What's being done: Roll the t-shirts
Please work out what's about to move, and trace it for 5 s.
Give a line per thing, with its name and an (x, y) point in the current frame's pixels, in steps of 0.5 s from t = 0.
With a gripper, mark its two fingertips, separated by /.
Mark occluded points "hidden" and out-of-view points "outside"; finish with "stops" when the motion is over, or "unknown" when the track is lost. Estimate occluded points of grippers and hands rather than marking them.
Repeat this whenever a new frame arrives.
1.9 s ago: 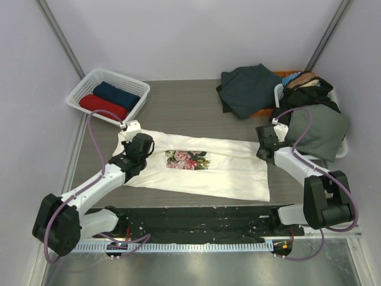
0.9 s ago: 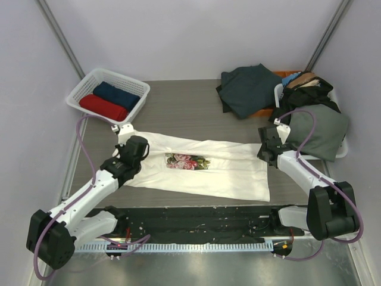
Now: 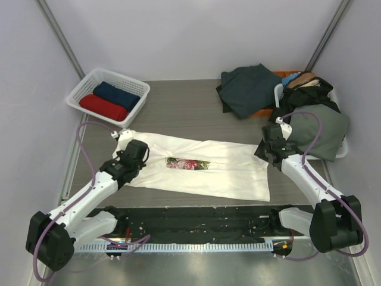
robot's left gripper: (136, 161)/(136, 161) (135, 161)/(135, 161) (133, 163)/(134, 163) (134, 168)/(134, 168) (133, 169)/(133, 169) (134, 171)/(134, 171) (133, 175)/(135, 173) (125, 166)/(135, 160) (132, 145)/(136, 143) (138, 150)/(138, 150) (139, 152)/(139, 152)
robot's right gripper: (259, 153)/(265, 155) (259, 165)/(259, 165) (259, 162)/(259, 162) (247, 162)/(247, 162) (240, 155)/(240, 155) (192, 148)/(192, 148) (181, 161)/(181, 161) (175, 154)/(176, 155) (159, 147)/(165, 146) (153, 155)/(158, 154) (153, 159)/(153, 159)

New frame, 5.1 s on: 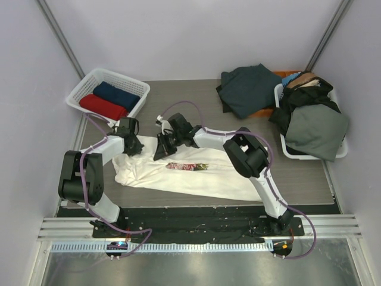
robot's left gripper: (139, 152)/(139, 152) (139, 152)/(139, 151) (139, 152)/(139, 152) (139, 152)/(139, 152) (139, 152)/(139, 152) (139, 152)/(139, 152) (135, 143)/(135, 143) (137, 159)/(137, 159) (135, 157)/(136, 157) (131, 158)/(131, 158) (143, 153)/(143, 152)
robot's right gripper: (155, 160)/(155, 160) (164, 174)/(166, 173) (161, 172)/(166, 170) (145, 166)/(150, 166) (144, 190)/(149, 191) (145, 186)/(148, 184) (165, 166)/(165, 166) (158, 163)/(158, 163) (164, 161)/(164, 161) (193, 155)/(193, 155) (223, 178)/(223, 178)

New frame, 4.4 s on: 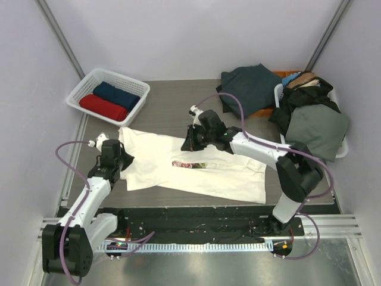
white t-shirt with floral print: (190, 166) (194, 164) (197, 162) (200, 160) (203, 158) (207, 156) (210, 153) stops
robot's left gripper: (131, 157)/(131, 157) (141, 155)/(141, 155) (150, 145)/(150, 145) (177, 128)/(177, 128) (204, 108)/(204, 108) (198, 100)/(202, 100) (181, 88)/(188, 86) (180, 90)/(190, 89) (184, 90)/(187, 90) (181, 89)/(181, 89) (174, 80)/(175, 80)
robot's right gripper: (183, 149)/(183, 149) (223, 176)/(223, 176) (224, 186)/(224, 186) (210, 192)/(210, 192) (178, 176)/(178, 176) (214, 115)/(214, 115) (208, 100)/(212, 101) (205, 101)/(209, 103) (207, 102)/(211, 104) (209, 102)/(212, 104) (211, 102)/(215, 104)

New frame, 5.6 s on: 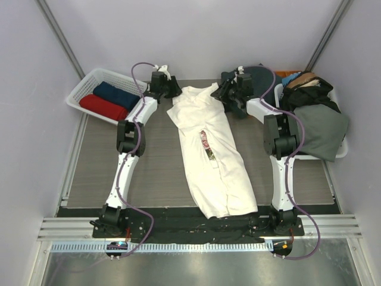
white t-shirt with floral print: (211, 153) (211, 152) (211, 152) (211, 152) (211, 152) (210, 151) (210, 150) (206, 145) (202, 141) stops
robot's left gripper: (176, 92)/(182, 91) (179, 89)/(179, 89) (172, 81)/(172, 81) (172, 90)/(179, 87) (174, 94)/(180, 91) (177, 97)/(178, 97) (176, 89)/(177, 89) (173, 82)/(174, 82) stops
robot's right gripper: (212, 95)/(216, 97) (213, 99)/(217, 101) (225, 120)/(230, 123) (231, 133)/(238, 136) (231, 133)/(237, 135) (229, 133)/(236, 136) (230, 135)/(236, 138) (232, 149)/(239, 151) (219, 176)/(226, 175) (215, 189)/(222, 187) (216, 195)/(216, 195)

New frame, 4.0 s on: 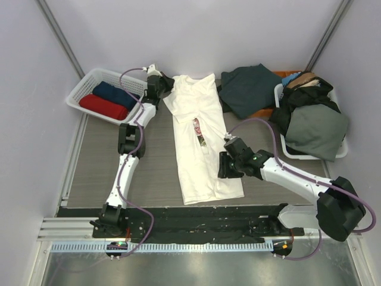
robot's left gripper: (173, 80)/(173, 80) (173, 79)/(174, 79) (173, 80)/(174, 79) (173, 79)/(173, 79) (169, 80)/(177, 77) (168, 62)/(177, 59) (164, 118)/(173, 114) (172, 170)/(173, 170) (175, 190)/(175, 190) (170, 198)/(171, 198) (165, 196)/(170, 194)
robot's right gripper: (219, 176)/(226, 175) (215, 189)/(222, 187) (216, 195)/(216, 195) (203, 199)/(204, 199) (200, 197)/(208, 194) (204, 189)/(212, 187) (221, 185)/(226, 185) (228, 194)/(228, 194) (227, 196)/(227, 196) (226, 197)/(226, 197) (228, 195)/(232, 195)

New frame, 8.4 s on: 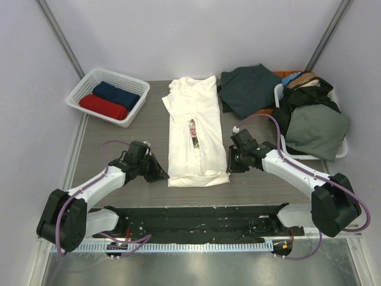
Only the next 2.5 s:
robot's left gripper: (168, 176)/(168, 176) (168, 175)/(168, 175) (163, 169)/(168, 166) (177, 178)/(179, 176) (183, 176)/(185, 175) (178, 174)/(180, 173)
robot's right gripper: (228, 171)/(230, 171) (225, 168)/(233, 168) (224, 165)/(225, 166) (207, 181)/(207, 181) (203, 177)/(203, 177) (214, 172)/(214, 172)

